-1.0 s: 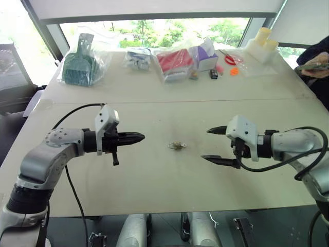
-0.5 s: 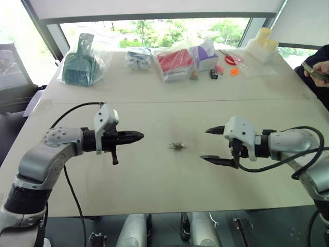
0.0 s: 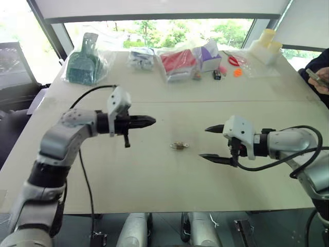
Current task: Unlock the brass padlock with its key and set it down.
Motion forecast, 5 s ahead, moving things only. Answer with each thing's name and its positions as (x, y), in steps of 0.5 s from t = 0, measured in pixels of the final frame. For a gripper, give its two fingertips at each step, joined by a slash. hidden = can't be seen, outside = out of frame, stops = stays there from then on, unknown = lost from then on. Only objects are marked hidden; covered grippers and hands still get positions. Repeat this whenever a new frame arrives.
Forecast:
brass padlock: (177, 146) (178, 146) (178, 146) (175, 143) (170, 134) (167, 124) (167, 121) (166, 119) (163, 121) (162, 119) (160, 119)
silver key: (186, 146) (187, 146) (187, 146) (184, 143) (178, 134) (176, 125) (176, 122) (175, 119) (173, 122) (171, 121) (169, 120)
left gripper: (156, 120)/(156, 121) (176, 132)/(178, 152) (179, 137)/(182, 156) (179, 138)/(181, 147) (173, 130)/(176, 136) (171, 121)/(172, 128) (172, 118)/(171, 125) (171, 115)/(171, 123) (169, 118)/(168, 126) (168, 116)/(168, 124) (167, 112)/(167, 127)
right gripper: (205, 130)/(198, 155) (206, 131)/(199, 155) (208, 130)/(200, 154) (204, 125)/(196, 150) (192, 115)/(185, 140) (179, 110)/(176, 131) (176, 115)/(175, 125) (175, 117)/(176, 121) (169, 108)/(170, 125) (166, 117)/(166, 121) (163, 117)/(165, 121)

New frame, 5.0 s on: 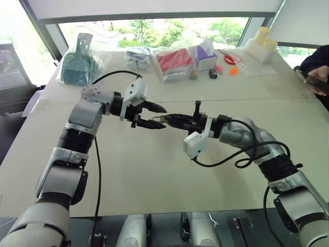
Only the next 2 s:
brass padlock: (160, 119) (161, 119) (163, 117) (164, 123) (166, 132)
silver key: (169, 120) (169, 119) (170, 119) (171, 125) (173, 133)
left gripper: (167, 112)/(167, 127) (158, 112)/(158, 118) (161, 118)/(161, 121) (155, 123)/(155, 125) (148, 130)/(148, 132)
right gripper: (163, 117)/(165, 121) (164, 116)/(166, 121) (165, 115)/(167, 120) (166, 122)/(168, 127) (168, 131)/(170, 135)

